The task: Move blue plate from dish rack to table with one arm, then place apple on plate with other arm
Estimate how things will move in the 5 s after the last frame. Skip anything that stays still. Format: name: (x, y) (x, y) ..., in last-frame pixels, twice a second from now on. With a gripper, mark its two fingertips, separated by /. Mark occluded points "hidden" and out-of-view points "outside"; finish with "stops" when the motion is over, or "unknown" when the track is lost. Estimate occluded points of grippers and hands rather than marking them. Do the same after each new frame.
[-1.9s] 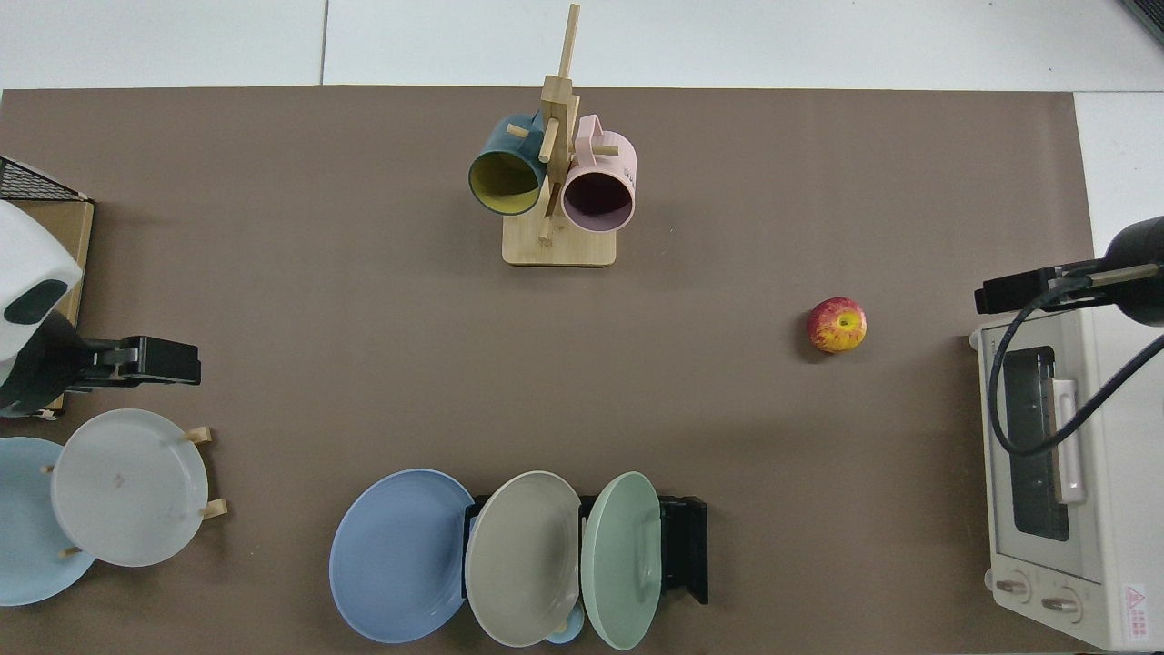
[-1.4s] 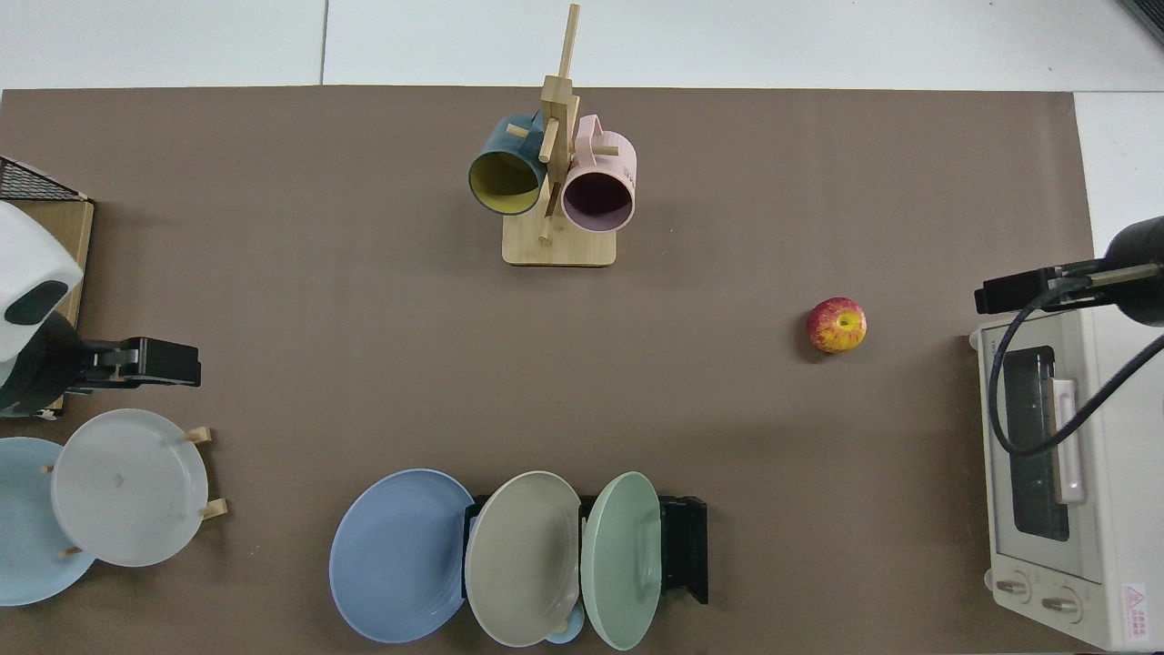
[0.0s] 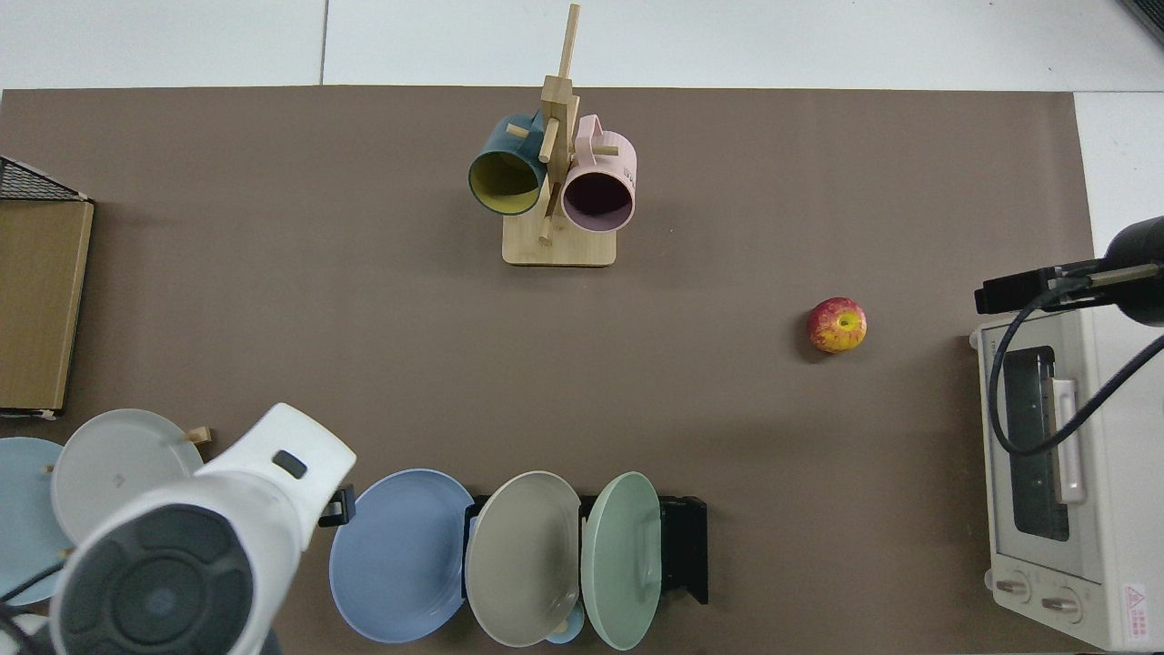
blue plate: (402, 555) (402, 555) (403, 555) (406, 552) (395, 542) (384, 485) (443, 371) (564, 372) stops
robot's left gripper: (343, 521)/(249, 543) (362, 534)/(276, 556) (373, 558)/(299, 574) (348, 570)/(339, 571) (343, 575)/(335, 576) (302, 528)/(293, 530) (393, 380)/(387, 382) (530, 401)/(524, 404) (521, 398)/(515, 401) (519, 379)/(461, 400) (424, 347)/(350, 363)
robot's right gripper: (1079, 293)/(986, 303) (1079, 293)/(986, 303) (1079, 293)/(986, 303) (1079, 293)/(986, 303) (1079, 293)/(986, 303) (1040, 312)/(951, 323) (955, 326)/(879, 336) (908, 313)/(841, 322) (890, 318)/(826, 322) (873, 326)/(812, 330) (862, 328)/(817, 331)

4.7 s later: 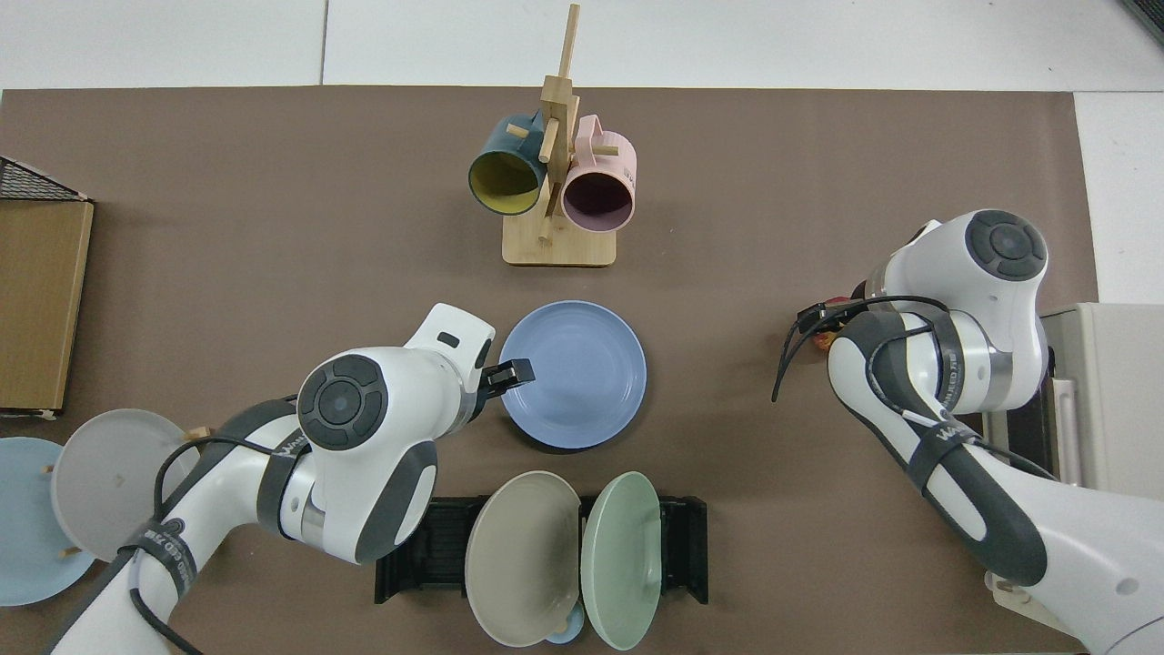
red-yellow apple: (837, 326) (841, 323) (844, 315) (766, 327) (680, 343) hidden hidden (577, 384) stops
robot's left gripper: (489, 373)/(422, 390) (358, 339)/(275, 350) (245, 329)/(155, 335) (194, 314)/(100, 323) (147, 317)/(45, 326) (148, 317)/(47, 327) (139, 308)/(36, 318) stops
robot's right gripper: (868, 328)/(813, 332) (863, 321)/(818, 324) (881, 300)/(831, 305) (798, 320)/(745, 321) (673, 362)/(620, 354) (607, 388)/(558, 380) (604, 393)/(557, 384) (611, 379)/(545, 366) (690, 329)/(615, 324) (841, 274)/(762, 285) (986, 245)/(907, 259)

